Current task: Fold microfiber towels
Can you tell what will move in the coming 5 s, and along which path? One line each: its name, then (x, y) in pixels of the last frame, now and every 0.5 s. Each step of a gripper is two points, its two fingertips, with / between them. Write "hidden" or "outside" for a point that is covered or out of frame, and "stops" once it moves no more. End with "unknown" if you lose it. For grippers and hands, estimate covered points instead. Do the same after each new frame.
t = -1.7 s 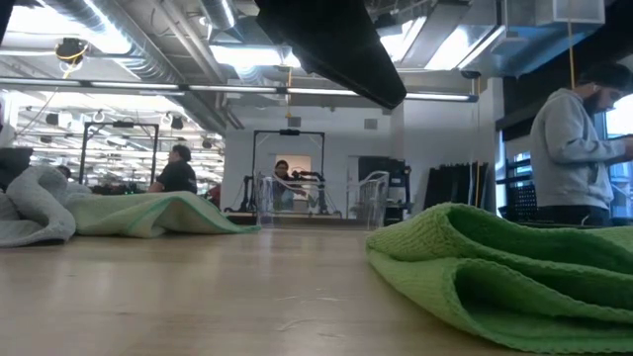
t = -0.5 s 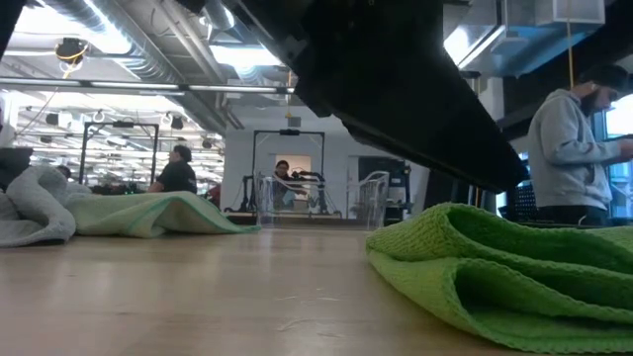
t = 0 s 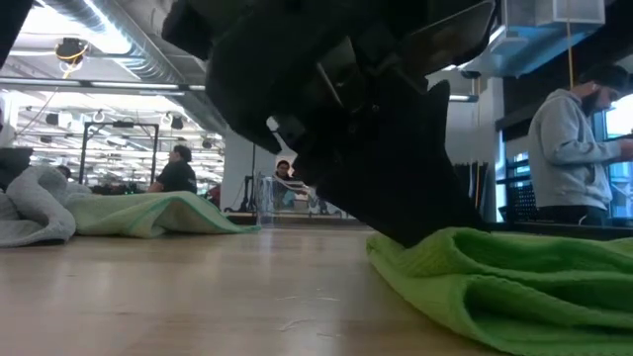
bright green microfiber towel: (534, 285) (534, 281) (534, 278) (534, 275) (534, 275) (528, 269) (511, 253) (497, 249) (484, 253) stops
robot's left gripper: (498, 290)/(505, 295) (508, 282)/(515, 286) (513, 169)/(519, 166) (477, 216)/(481, 217) (475, 207)/(479, 206) (427, 265)/(431, 265) (412, 270)/(415, 272) (344, 262)/(346, 265) (338, 241)/(337, 244) (262, 220)/(248, 228) (309, 228)/(274, 268)
robot's right gripper: outside outside outside outside outside outside (533, 268)/(532, 268) (519, 263)/(518, 263) (494, 178)/(490, 178) (536, 61)/(523, 70) (534, 74)/(521, 81)

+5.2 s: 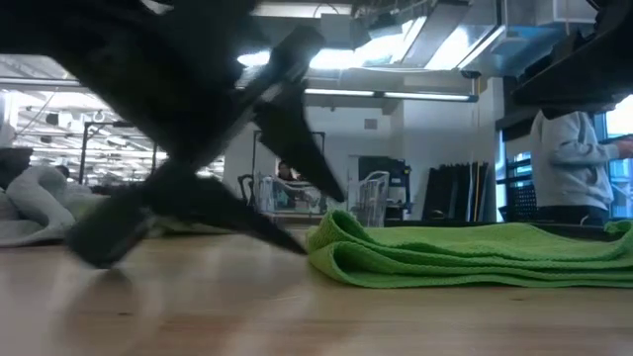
bright green microfiber towel: (480, 254) (480, 254) (485, 253) (481, 250) (476, 250) (471, 251) (465, 252) (459, 251) (432, 251) (419, 253) (420, 251)
robot's left gripper: (342, 214)/(308, 263) (352, 224)/(318, 271) (366, 209)/(340, 254) (362, 217)/(350, 237) (352, 224)/(350, 226) (353, 231)/(348, 238) (345, 202)/(337, 215) (364, 226)/(359, 234) (385, 235)/(379, 242) (461, 259)/(461, 268) (458, 210)/(458, 219)
robot's right gripper: (534, 77)/(522, 84) (534, 78)/(522, 85) (534, 78)/(522, 85) (535, 80)/(523, 87) (534, 79)/(523, 87) (556, 161)/(543, 165) (492, 249)/(489, 247) (495, 252)/(491, 250) (471, 251)/(467, 248) (389, 207)/(385, 206) (408, 184)/(405, 185)

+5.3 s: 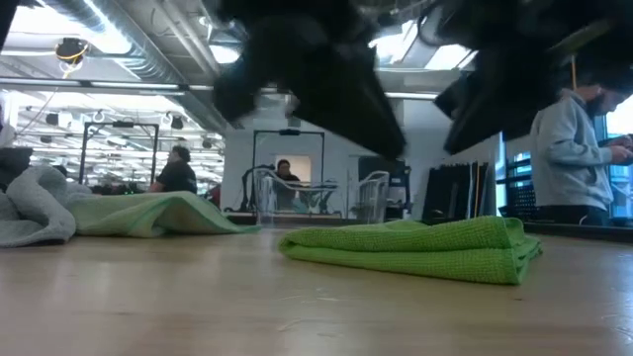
bright green microfiber towel: (420, 250) (448, 254) (476, 259) (504, 263) (520, 262) (508, 258) (500, 256) stops
robot's left gripper: (397, 149)/(394, 155) (359, 223)/(356, 230) (363, 235)/(362, 241) (381, 209)/(382, 213) (380, 206)/(380, 211) (377, 204)/(378, 210) (377, 203)/(377, 209) (425, 186)/(425, 192) (461, 161)/(462, 166) (504, 234)/(506, 242) (487, 274)/(489, 283)
robot's right gripper: (465, 136)/(456, 140) (414, 159)/(405, 163) (463, 261)/(450, 259) (597, 307)/(557, 300) outside/(601, 305) (577, 170)/(542, 165) outside/(608, 170) outside/(554, 209) outside/(546, 205) outside/(575, 222) outside/(594, 245)

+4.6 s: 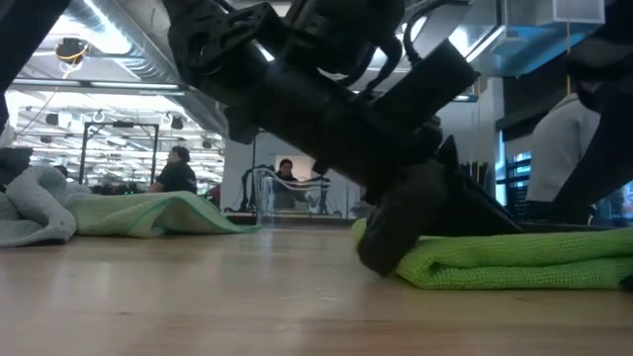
bright green microfiber towel: (500, 257) (500, 257) (500, 257) (501, 256) (502, 255) (502, 254) (504, 253) (504, 250) (506, 249) (509, 237) (514, 216)
robot's left gripper: (515, 235)/(519, 244) (486, 278)/(488, 287) (488, 284)/(490, 293) (488, 285)/(490, 294) (488, 283)/(490, 292) (487, 282)/(489, 291) (486, 282)/(488, 291) (485, 281)/(487, 291) (485, 281)/(487, 290) (459, 225)/(460, 233) (416, 191)/(414, 199)
robot's right gripper: outside/(581, 238) outside/(594, 245) (629, 294)/(552, 228) (563, 256)/(517, 200) (620, 291)/(537, 225) (619, 338)/(531, 253) (623, 321)/(550, 249) (577, 299)/(525, 238) (548, 267)/(538, 256) (554, 234)/(550, 231) (594, 182)/(589, 181)

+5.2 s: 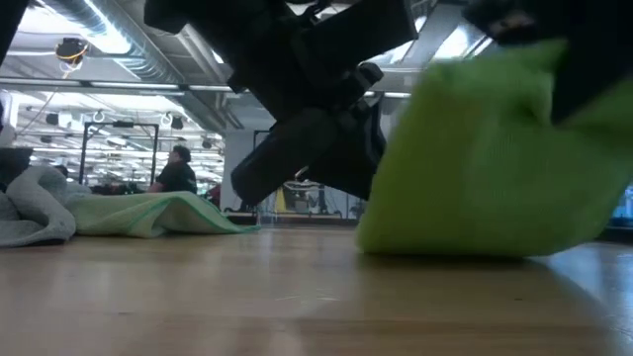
bright green microfiber towel: (500, 163) (494, 191) (494, 201) (484, 173) (498, 187) (490, 210) (482, 219) (475, 227) stops
robot's left gripper: (405, 199)/(403, 207) (405, 207)/(403, 215) (406, 214)/(404, 222) (393, 246)/(391, 255) (397, 248)/(394, 258) (406, 238)/(403, 247) (425, 218)/(422, 228) (444, 186)/(445, 193) (423, 202)/(425, 209) (421, 209)/(422, 215) (420, 209)/(421, 215)
robot's right gripper: (560, 94)/(557, 95) (512, 125)/(509, 125) (511, 155)/(508, 155) (489, 65)/(487, 66) (515, 119)/(512, 120) (481, 172)/(480, 173) (472, 210)/(471, 210) (461, 210)/(460, 210) (468, 211)/(464, 212) (464, 193)/(456, 199) (473, 119)/(455, 136)

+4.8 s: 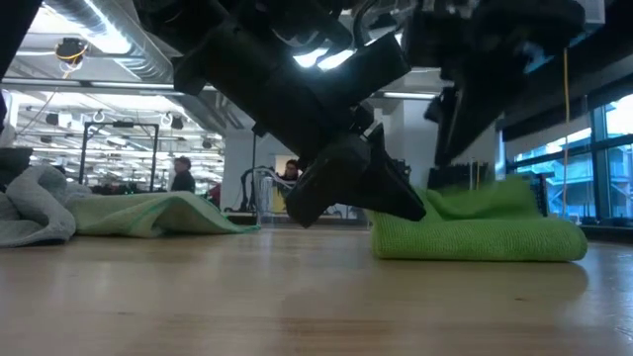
bright green microfiber towel: (475, 226) (475, 234) (469, 233) (454, 235) (451, 236) (457, 236) (470, 238) (477, 237) (460, 230) stops
robot's left gripper: (420, 209)/(422, 216) (420, 209)/(421, 215) (417, 211)/(419, 218) (428, 195)/(430, 202) (407, 224)/(408, 229) (396, 217)/(397, 224) (379, 185)/(380, 192) (395, 191)/(397, 196) (388, 186)/(390, 192) (399, 187)/(396, 200) (415, 199)/(400, 236)
robot's right gripper: (458, 142)/(445, 156) (503, 167)/(479, 174) (479, 244)/(469, 240) (469, 233)/(457, 233) (455, 212)/(443, 214) (471, 220)/(461, 218) (505, 249)/(493, 244) (524, 249)/(507, 243) (500, 242)/(495, 231) (477, 185)/(472, 176) (511, 101)/(501, 101)

